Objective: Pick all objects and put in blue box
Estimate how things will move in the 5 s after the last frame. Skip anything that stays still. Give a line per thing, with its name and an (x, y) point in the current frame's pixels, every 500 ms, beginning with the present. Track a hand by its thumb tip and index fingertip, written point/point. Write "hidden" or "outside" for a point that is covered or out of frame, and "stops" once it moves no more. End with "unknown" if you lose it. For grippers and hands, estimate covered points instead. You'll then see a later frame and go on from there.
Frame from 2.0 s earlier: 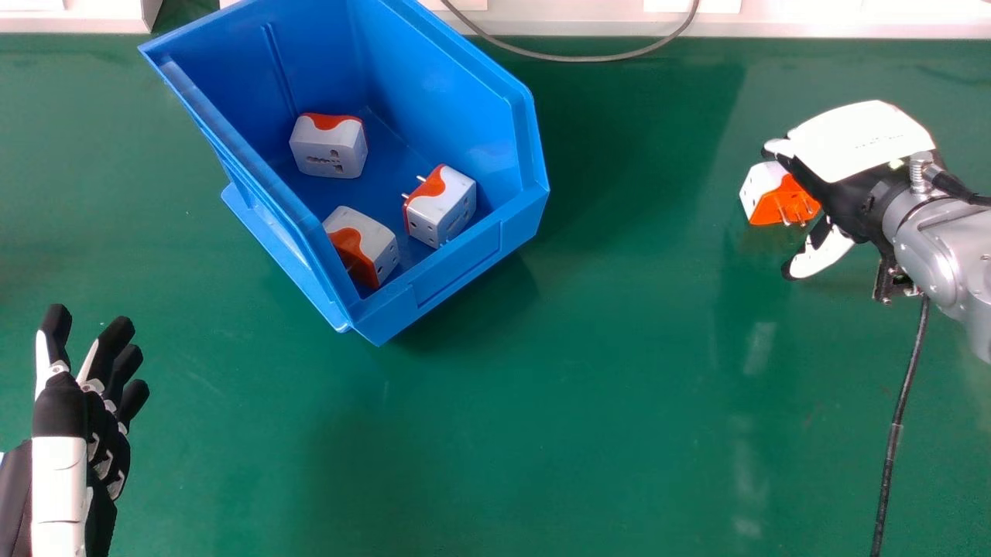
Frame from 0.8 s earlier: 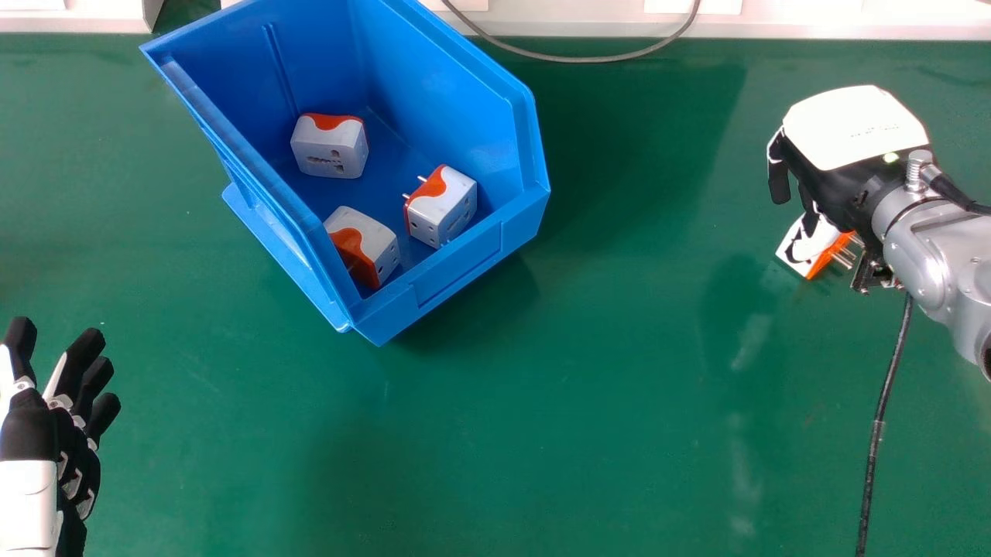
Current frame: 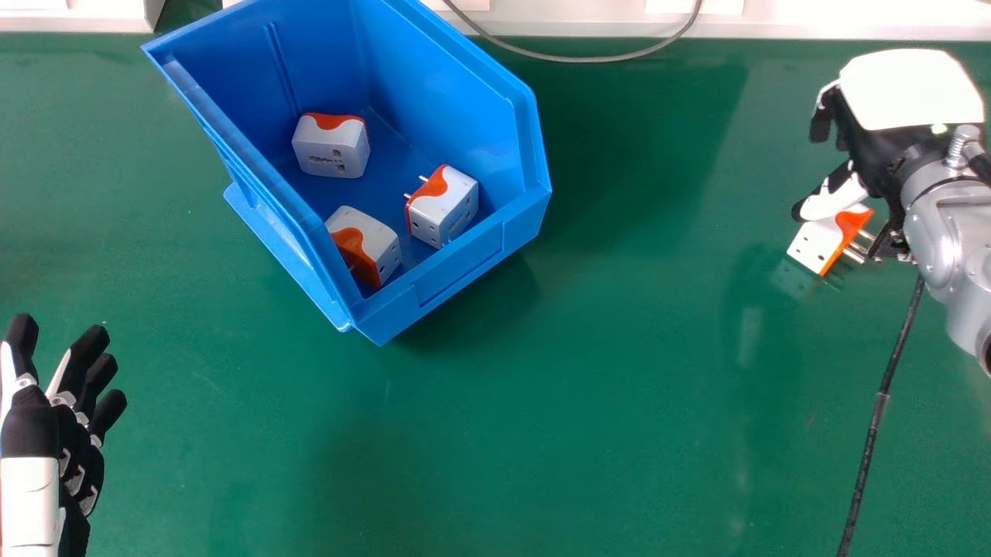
left robot hand: (31, 395)/(23, 322) (32, 387)/(24, 314) (26, 387)/(19, 314) (11, 393)/(7, 319) (3, 399)/(1, 326) (1, 408)/(0, 333) stops
right robot hand: (801, 212)/(818, 136) (778, 204)/(851, 93) (772, 230)/(863, 109) (762, 267)/(843, 150) (758, 278)/(832, 165) (768, 283)/(842, 179) (780, 286)/(855, 191) (786, 279)/(863, 188) (788, 277)/(864, 195) (785, 279)/(862, 210) (782, 280)/(861, 224)

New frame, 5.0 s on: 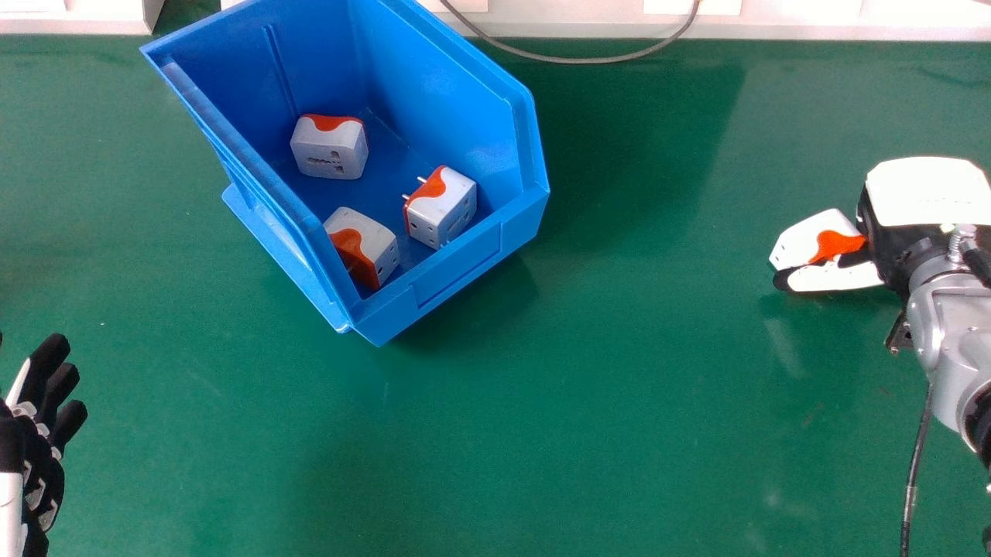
white and orange plug adapter: (816, 246) (809, 237) (807, 220) (796, 212) (789, 211) stops
left robot hand: (0, 410)/(0, 333) (0, 411)/(0, 334) (2, 403)/(0, 326) (4, 396)/(0, 317) (7, 391)/(2, 316) (9, 391)/(3, 317) (6, 396)/(1, 322) (3, 399)/(0, 325) (3, 399)/(0, 325) (2, 409)/(0, 331) (1, 419)/(0, 338)
right robot hand: (782, 280)/(861, 224) (779, 271)/(854, 213) (807, 258)/(849, 208) (830, 248)/(847, 198) (836, 246)/(856, 211) (842, 232)/(870, 211) (832, 238)/(863, 221) (776, 258)/(842, 198) (762, 248)/(845, 107) (752, 260)/(830, 119) (742, 272)/(814, 131)

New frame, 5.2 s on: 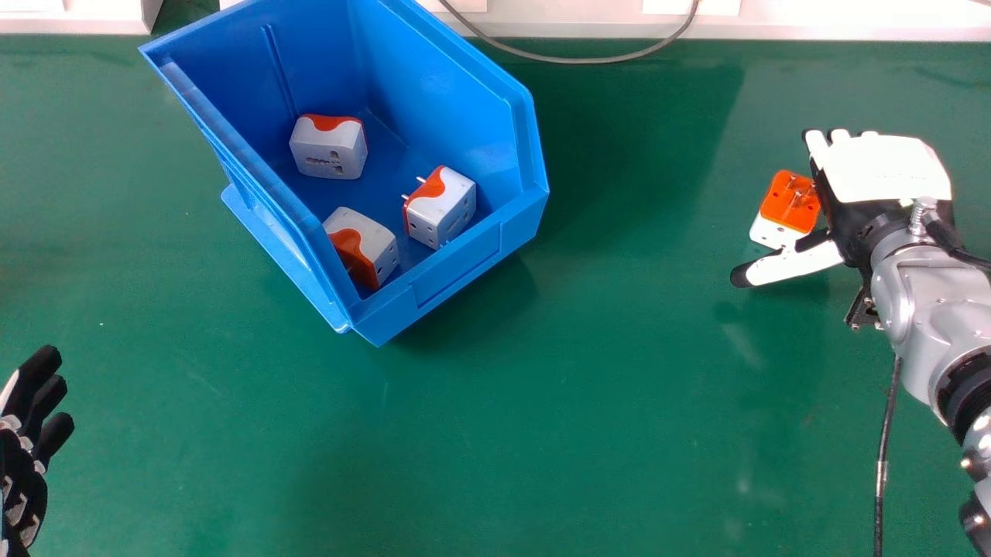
white and orange plug adapter: (787, 212) (786, 222) (785, 232) (783, 241) (791, 252) (780, 256) (741, 289) (710, 324) stops
left robot hand: (0, 422)/(0, 340) (0, 425)/(0, 343) (0, 428)/(0, 346) (0, 430)/(0, 348) (0, 433)/(0, 351) (0, 429)/(0, 347) (5, 425)/(0, 336) (16, 419)/(0, 322) (29, 400)/(4, 308) (40, 382)/(12, 297) (47, 373)/(20, 293)
right robot hand: (739, 277)/(808, 136) (745, 268)/(806, 155) (751, 259)/(804, 174) (757, 251)/(802, 193) (755, 255)/(805, 220) (738, 255)/(791, 229) (682, 273)/(729, 245) (640, 282)/(682, 252) (658, 278)/(701, 212) (680, 312)/(720, 187) (689, 355)/(727, 212)

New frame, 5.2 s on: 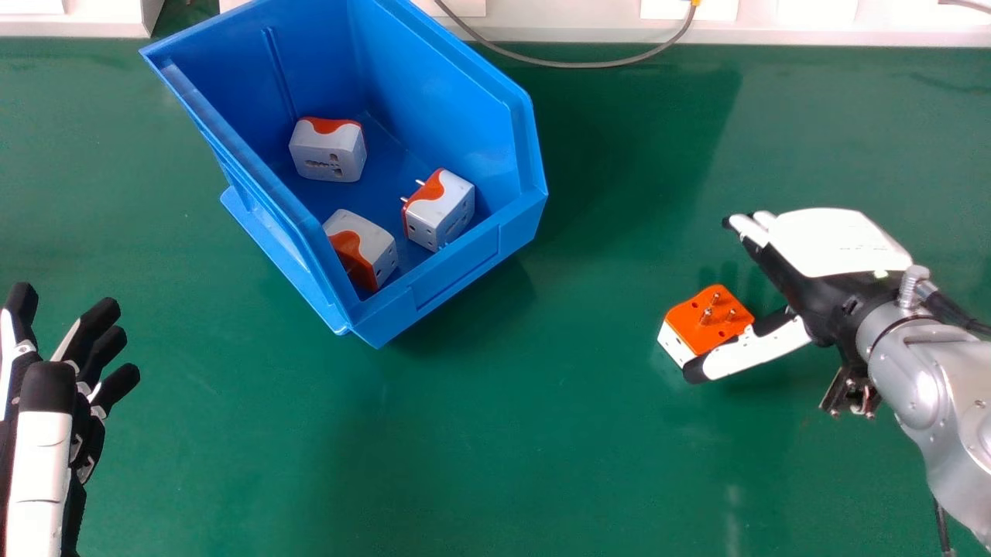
white and orange plug adapter: (706, 328) (706, 328) (707, 324) (711, 310) (694, 316) (595, 292) (485, 223) (390, 115) (372, 82) (386, 108) (348, 178)
left robot hand: (50, 370)/(23, 291) (50, 367)/(22, 286) (44, 364)/(16, 285) (53, 358)/(16, 280) (53, 353)/(15, 276) (56, 336)/(20, 263) (76, 326)/(26, 261) (90, 320)/(34, 257) (98, 314)/(41, 249) (104, 306)/(48, 240) (124, 298)/(55, 243)
right robot hand: (692, 371)/(729, 223) (692, 387)/(715, 257) (694, 382)/(708, 259) (704, 351)/(719, 266) (689, 353)/(709, 272) (596, 337)/(615, 237) (497, 276)/(508, 157) (397, 167)/(419, 58) (374, 126)/(407, 34) (386, 142)/(421, 59) (358, 120)/(425, 0)

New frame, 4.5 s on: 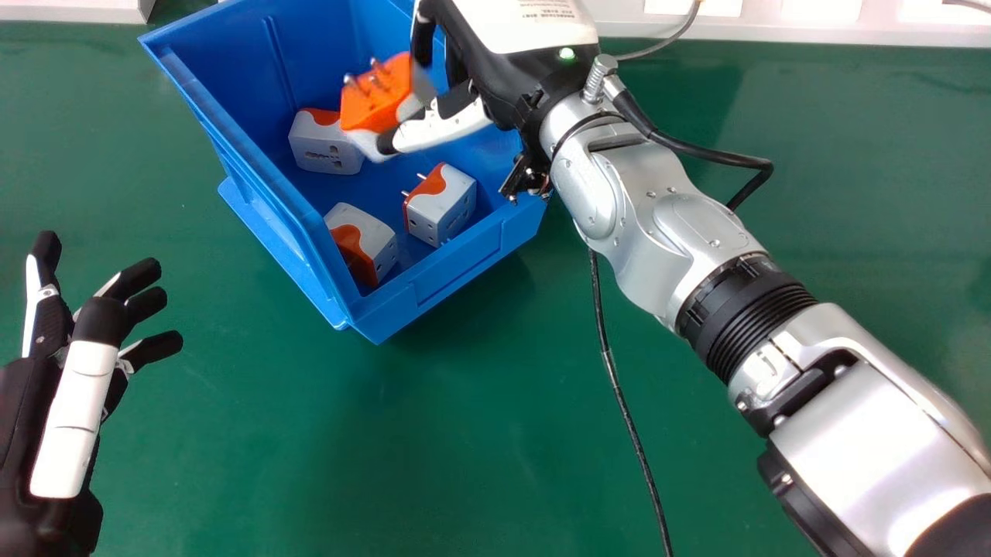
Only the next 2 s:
white and orange plug adapter: (386, 108) (348, 178) stops
left robot hand: (104, 306)/(48, 240) (124, 298)/(55, 243) (119, 303)/(55, 251) (120, 309)/(58, 253) (136, 289)/(73, 232)
right robot hand: (386, 142)/(421, 59) (358, 120)/(425, 0) (413, 145)/(511, 1) (605, 177)/(710, 23) (743, 162)/(771, 104)

